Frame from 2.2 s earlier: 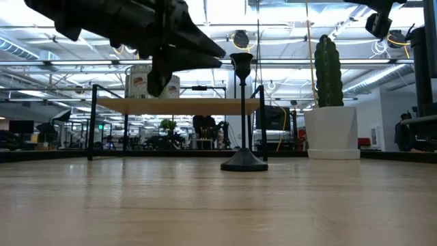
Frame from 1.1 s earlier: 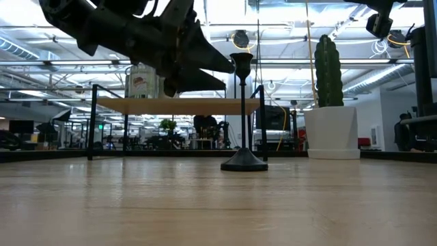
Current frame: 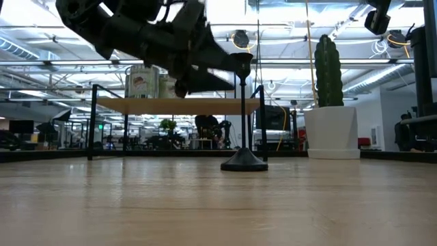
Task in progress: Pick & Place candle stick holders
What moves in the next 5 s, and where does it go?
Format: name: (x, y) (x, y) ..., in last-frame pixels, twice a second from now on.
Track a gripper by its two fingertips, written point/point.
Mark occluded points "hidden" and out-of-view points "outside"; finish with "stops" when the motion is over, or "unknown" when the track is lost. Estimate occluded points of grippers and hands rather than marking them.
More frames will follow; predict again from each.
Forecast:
black candlestick holder: (244, 112) (244, 112) (244, 112) (246, 110) (250, 105) (262, 85) (249, 52) (229, 42) (216, 57) (215, 72) (213, 74)
robot's left gripper: (234, 87)/(242, 71) (251, 90)/(262, 73) (247, 86)/(258, 68) (246, 77)/(252, 66) (248, 74)/(252, 65) (255, 52)/(259, 42) (242, 24)/(247, 14) (228, 12)/(234, 7) (217, 37)/(223, 34) (214, 52)/(220, 50) (211, 62)/(217, 60)

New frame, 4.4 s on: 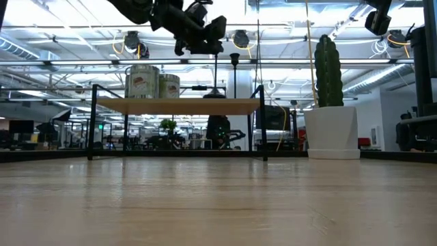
robot's left gripper: (216, 51)/(222, 49) (210, 58)/(216, 56) (212, 63)/(218, 61) (209, 63)/(220, 59) (207, 54)/(218, 51) (204, 53)/(216, 51) (203, 53)/(215, 51) (203, 47)/(215, 44) (217, 26)/(225, 9) (227, 24)/outside (213, 40)/(220, 12)

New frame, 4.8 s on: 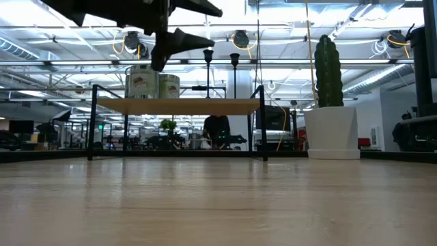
robot's left gripper: (215, 42)/(221, 13) (212, 42)/(219, 15) (210, 53)/(216, 26) (208, 56)/(214, 31) (208, 56)/(214, 31) (208, 56)/(214, 32) (208, 56)/(214, 32) (208, 56)/(214, 32) (208, 56)/(214, 32) (208, 56)/(214, 32) (212, 45)/(214, 19)

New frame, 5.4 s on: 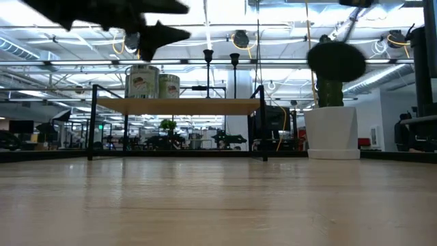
black candlestick holder: (342, 37) (290, 46) (256, 53) (249, 57) (245, 61) (241, 66) (239, 69) (239, 69) (236, 69) (229, 69) (224, 69)
robot's left gripper: (193, 33)/(190, 9) (163, 38)/(155, 13) (162, 39)/(154, 14) (169, 28)/(165, 5) (169, 18)/outside stops
robot's right gripper: outside (294, 17)/(294, 18) (267, 31)/(268, 32) (264, 35)/(265, 35) (259, 36)/(259, 37) (256, 47)/(256, 47) (254, 49)/(254, 50) (255, 49)/(255, 50) (250, 48)/(251, 50) (245, 42)/(247, 47) (246, 39)/(248, 44)

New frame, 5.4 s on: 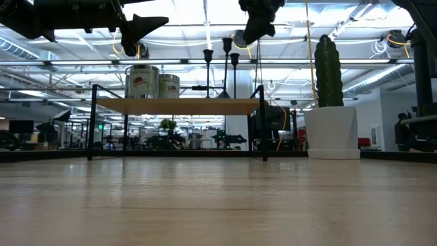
robot's left gripper: (169, 18)/outside (169, 19)/outside (171, 33)/(167, 12) (170, 44)/(168, 25) stops
robot's right gripper: (245, 38)/(247, 43) (251, 38)/(253, 43) (251, 45)/(253, 50) (238, 51)/(240, 55) (236, 64)/(239, 67) (234, 63)/(237, 66) (231, 52)/(236, 59) (229, 53)/(235, 61) (228, 47)/(234, 55) (226, 47)/(232, 56) (223, 44)/(229, 53)

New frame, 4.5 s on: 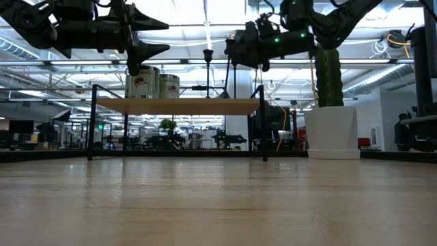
robot's right gripper: (225, 48)/(232, 56) (223, 44)/(229, 52) (224, 42)/(229, 48) (225, 39)/(229, 45) (225, 39)/(228, 44) (222, 36)/(225, 41) (223, 35)/(227, 41) (222, 38)/(225, 44) (221, 40)/(225, 46) (223, 29)/(229, 38) (247, 1)/(251, 9)

